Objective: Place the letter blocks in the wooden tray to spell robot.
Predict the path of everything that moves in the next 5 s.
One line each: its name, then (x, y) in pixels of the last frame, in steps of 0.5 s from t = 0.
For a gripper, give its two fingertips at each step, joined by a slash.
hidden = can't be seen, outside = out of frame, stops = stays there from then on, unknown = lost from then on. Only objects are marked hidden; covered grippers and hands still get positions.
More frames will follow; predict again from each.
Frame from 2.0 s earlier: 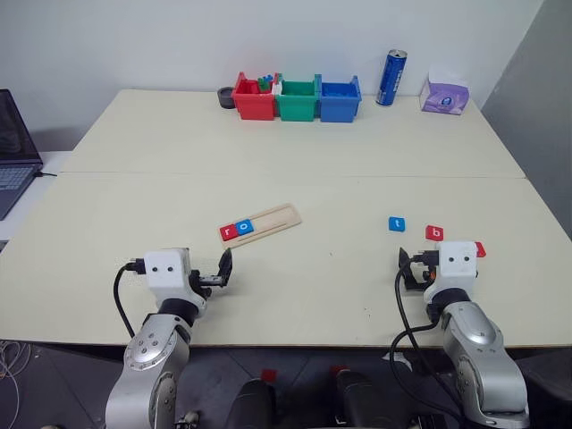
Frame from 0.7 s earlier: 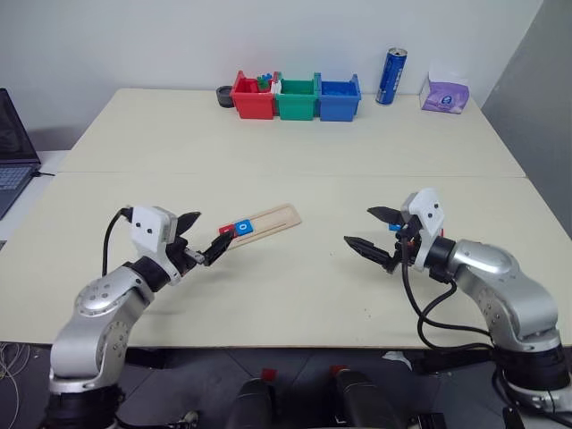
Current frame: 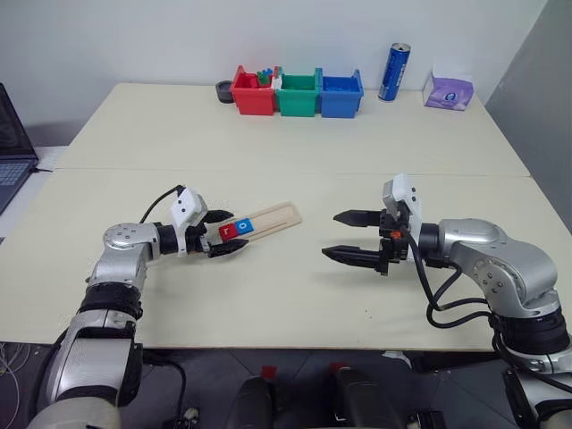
wooden tray: (260, 225) (259, 224) (259, 223) (272, 239) (293, 265) (295, 269) stops
red letter r block: (229, 232) (229, 232) (229, 232) (240, 243) (258, 262) (260, 265) (260, 265) (260, 265) (260, 265) (260, 265) hidden
blue letter o block: (244, 227) (244, 227) (244, 227) (256, 240) (275, 262) (278, 265) stops
red letter b block: hidden hidden hidden hidden hidden (434, 232) hidden (434, 232) (434, 232) (433, 231) (421, 241)
left gripper: (234, 214)/(248, 241) (238, 217)/(253, 244) (238, 218)/(251, 244) (251, 230)/(259, 257) (274, 249)/(274, 281) (278, 247)/(275, 280) (279, 231)/(276, 269) (294, 222)/(294, 265) (326, 220)/(334, 264) (325, 228)/(332, 272) (316, 237)/(322, 282)
right gripper: (322, 250)/(333, 218) (318, 249)/(331, 217) (318, 249)/(331, 218) (321, 250)/(335, 216) (327, 262)/(337, 219) (334, 269)/(346, 225) (353, 258)/(372, 223) (380, 238)/(409, 217) (418, 226)/(460, 227) (420, 230)/(450, 231) (412, 240)/(430, 241)

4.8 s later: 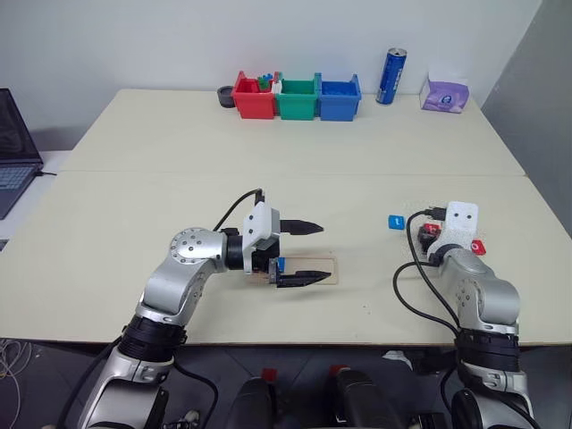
red letter b block: (432, 231) (405, 256) (379, 271) (368, 274) (367, 274) (367, 274) (366, 273) (334, 263) (309, 259) (305, 261) (306, 264)
left gripper: (324, 230)/(332, 274) (303, 248)/(308, 294) (296, 258)/(301, 305) (295, 259)/(299, 306) (296, 255)/(299, 302) (296, 255)/(299, 303) (296, 256)/(299, 303) (263, 251)/(271, 294) (241, 249)/(253, 290) stops
right gripper: (423, 230)/(441, 231) (396, 255)/(414, 256) (369, 270)/(389, 269) (366, 262)/(393, 248) (369, 300)/(379, 263) (361, 295)/(368, 260) (360, 287)/(364, 262) (330, 273)/(334, 255) (306, 268)/(309, 250) (302, 271)/(305, 252) (302, 273)/(305, 255)

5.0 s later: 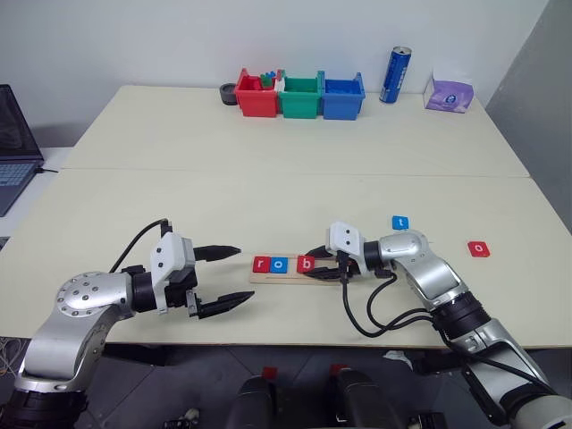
red letter b block: (306, 264) (307, 265) (304, 265) (301, 265) (295, 265) (295, 265) (295, 265) (295, 265) (295, 265) (293, 266) (289, 267)
red letter o block: (476, 248) (476, 248) (476, 248) (476, 248) (476, 248) hidden (476, 248) (476, 247) (477, 246) (461, 248) (433, 252)
left gripper: (241, 250)/(255, 292) (242, 251)/(256, 293) (242, 250)/(255, 292) (241, 249)/(254, 291) (241, 251)/(255, 293) (257, 232)/(272, 273) (299, 213)/(318, 250) (347, 211)/(366, 249) (368, 214)/(386, 255) (357, 222)/(372, 264) (337, 235)/(349, 278)
right gripper: (302, 273)/(305, 255) (303, 280)/(307, 244) (306, 275)/(308, 255) (309, 270)/(310, 266) (303, 267)/(304, 265) (338, 246)/(343, 230) (380, 225)/(412, 219) (434, 234)/(476, 233) (457, 246)/(496, 243) (443, 248)/(475, 245) (421, 251)/(444, 250)

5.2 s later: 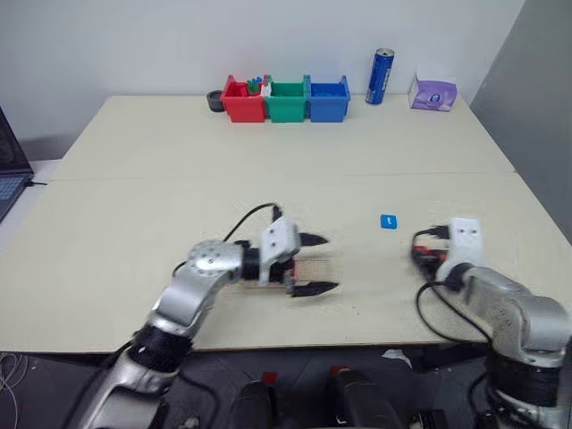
red letter o block: (422, 253) (378, 273) (378, 276) (377, 275) (368, 273) (347, 271) (326, 269) (320, 266) stops
left gripper: (329, 240)/(340, 284) (305, 257)/(314, 303) (300, 256)/(308, 301) (305, 253)/(313, 298) (298, 251)/(306, 295) (278, 248)/(288, 291) (258, 245)/(270, 288) stops
right gripper: (412, 252)/(432, 252) (365, 274)/(390, 271) (375, 262)/(400, 236) (369, 279)/(384, 249) (361, 284)/(368, 257) (342, 281)/(347, 258) (324, 278)/(327, 259) (317, 279)/(320, 256) (322, 278)/(324, 255) (335, 267)/(337, 256) (327, 265)/(328, 263)

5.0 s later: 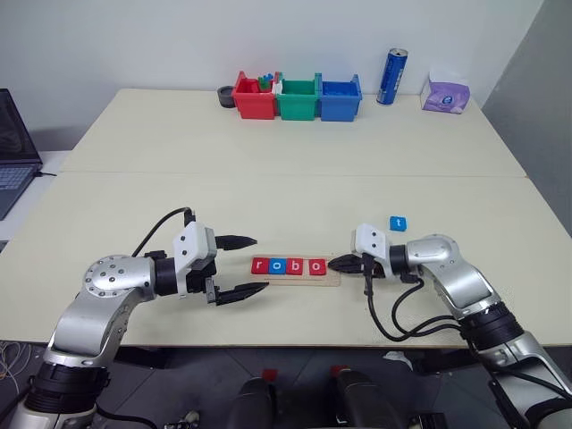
blue letter t block: (399, 223) (399, 223) (399, 223) (399, 223) (399, 223) hidden (399, 223) (398, 224) (396, 224) (393, 246) (375, 280)
left gripper: (257, 241)/(270, 283) (258, 245)/(270, 287) (258, 245)/(270, 287) (258, 245)/(270, 287) (257, 244)/(269, 286) (284, 225)/(299, 267) (312, 209)/(332, 247) (319, 206)/(340, 242) (320, 206)/(341, 243) (314, 234)/(329, 276) (303, 256)/(315, 302)
right gripper: (327, 265)/(328, 263) (316, 268)/(317, 265) (319, 267)/(320, 264) (325, 265)/(326, 263) (316, 266)/(317, 264) (355, 240)/(369, 226) (381, 223)/(415, 220) (386, 222)/(417, 223) (386, 224)/(409, 224) (384, 246)/(403, 245) (370, 281)/(389, 272)

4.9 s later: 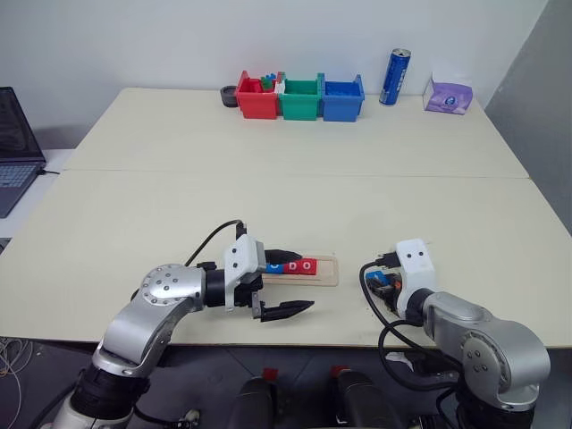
blue letter t block: (375, 280) (374, 282) (374, 282) (373, 280) (341, 260) (332, 263) (330, 265) (328, 266) stops
left gripper: (302, 256)/(315, 302) (307, 253)/(317, 299) (311, 250)/(319, 298) (309, 251)/(317, 299) (263, 239)/(275, 282) (253, 240)/(267, 282) (254, 240)/(268, 282) (254, 239)/(269, 281) (255, 238)/(269, 280) (259, 237)/(272, 279) (260, 236)/(273, 279)
right gripper: (366, 282)/(386, 277) (382, 278)/(403, 249) (371, 299)/(374, 262) (369, 290)/(371, 269) (338, 270)/(340, 251) (328, 272)/(330, 254) (327, 276)/(329, 252) (325, 278)/(328, 247) (329, 273)/(332, 242) (332, 266)/(334, 256) (333, 267)/(333, 264)

